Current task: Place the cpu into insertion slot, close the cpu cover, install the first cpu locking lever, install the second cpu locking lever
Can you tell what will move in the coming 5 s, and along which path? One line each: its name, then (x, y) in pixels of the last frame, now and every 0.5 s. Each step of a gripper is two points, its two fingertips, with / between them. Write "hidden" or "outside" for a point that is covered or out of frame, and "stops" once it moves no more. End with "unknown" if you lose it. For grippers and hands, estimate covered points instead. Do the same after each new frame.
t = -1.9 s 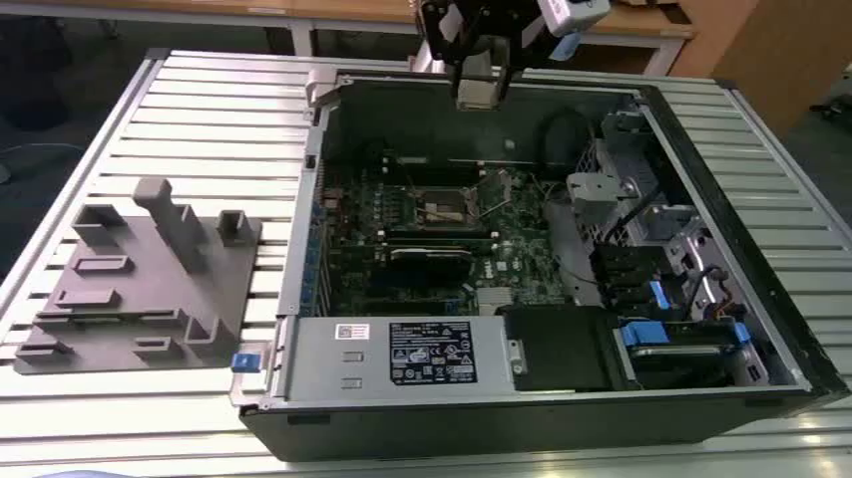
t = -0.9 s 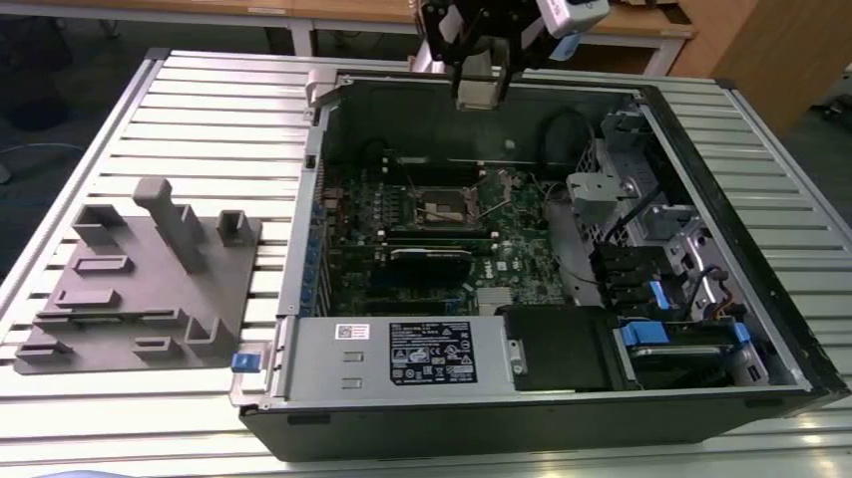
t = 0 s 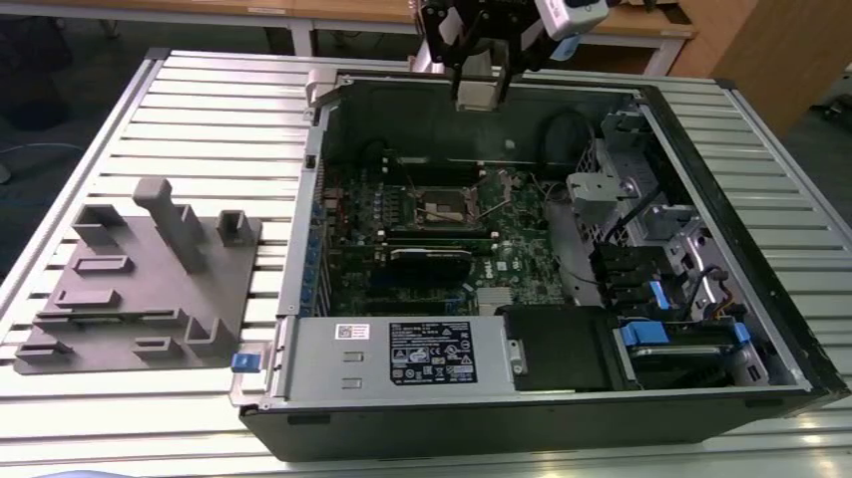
square silver CPU: (477, 96) (477, 96) (476, 97) (476, 99) (475, 101) (474, 104) (474, 105) (474, 107) (473, 110) stops
gripper: (497, 96)/(457, 93) (497, 97)/(456, 94) (497, 97)/(456, 94) (496, 99)/(456, 96) (495, 102)/(456, 100) (495, 104)/(455, 101) (495, 104)/(455, 101) (495, 104)/(455, 102) (494, 109)/(454, 107) stops

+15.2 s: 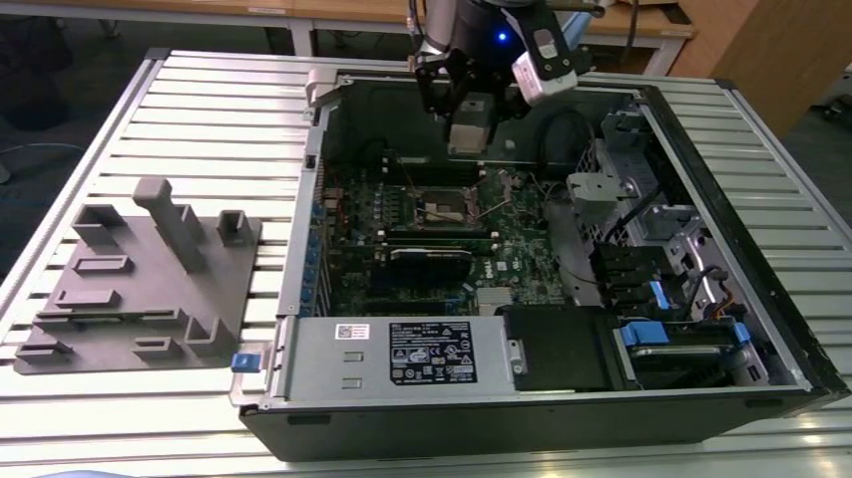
square silver CPU: (466, 139) (466, 140) (466, 141) (466, 141) (466, 144) (466, 146) (465, 149) (464, 152) (464, 156) (464, 159) (463, 163)
gripper: (486, 138)/(449, 136) (485, 140)/(449, 137) (485, 140)/(448, 138) (485, 140)/(448, 138) (485, 141)/(448, 139) (484, 144)/(448, 142) (483, 147)/(447, 145) (482, 151)/(447, 149) (481, 156)/(446, 154) stops

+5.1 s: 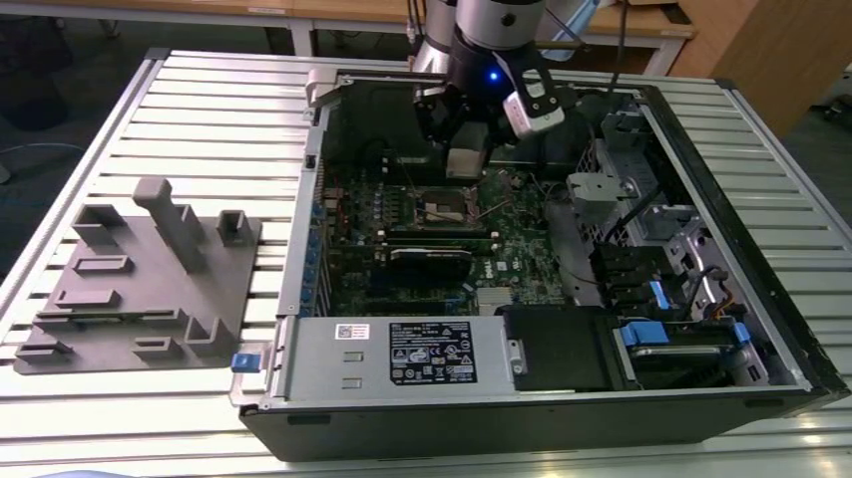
square silver CPU: (463, 163) (463, 166) (463, 168) (463, 170) (463, 170) (462, 170) (461, 171) (457, 173) (453, 175) (447, 179) (447, 180)
gripper: (482, 162)/(447, 160) (481, 166)/(447, 164) (481, 167)/(447, 166) (481, 168)/(447, 167) (481, 169)/(447, 168) (481, 170)/(446, 169) (478, 171)/(444, 170) (475, 172)/(441, 171) (466, 177)/(432, 176) stops

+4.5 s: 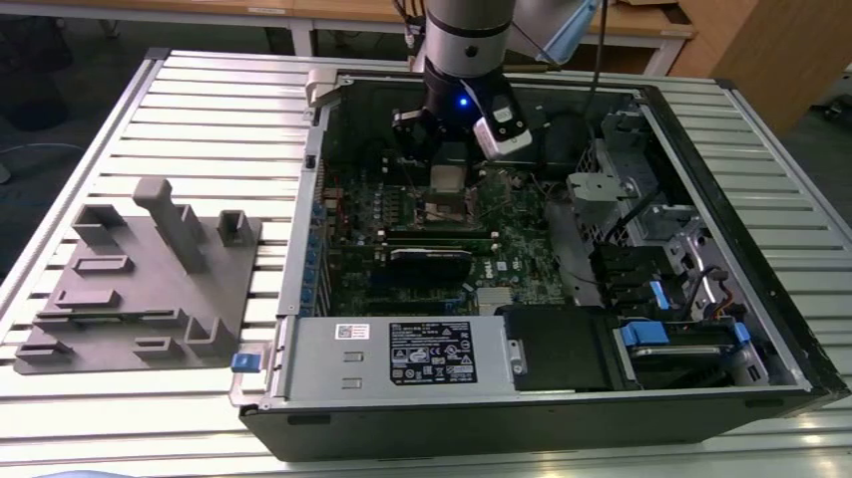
gripper: (464, 177)/(430, 177) (464, 178)/(431, 177) (465, 180)/(432, 177) (466, 182)/(433, 177) (467, 184)/(434, 177) (468, 186)/(436, 177) (468, 188)/(437, 177) (468, 190)/(438, 177) stops

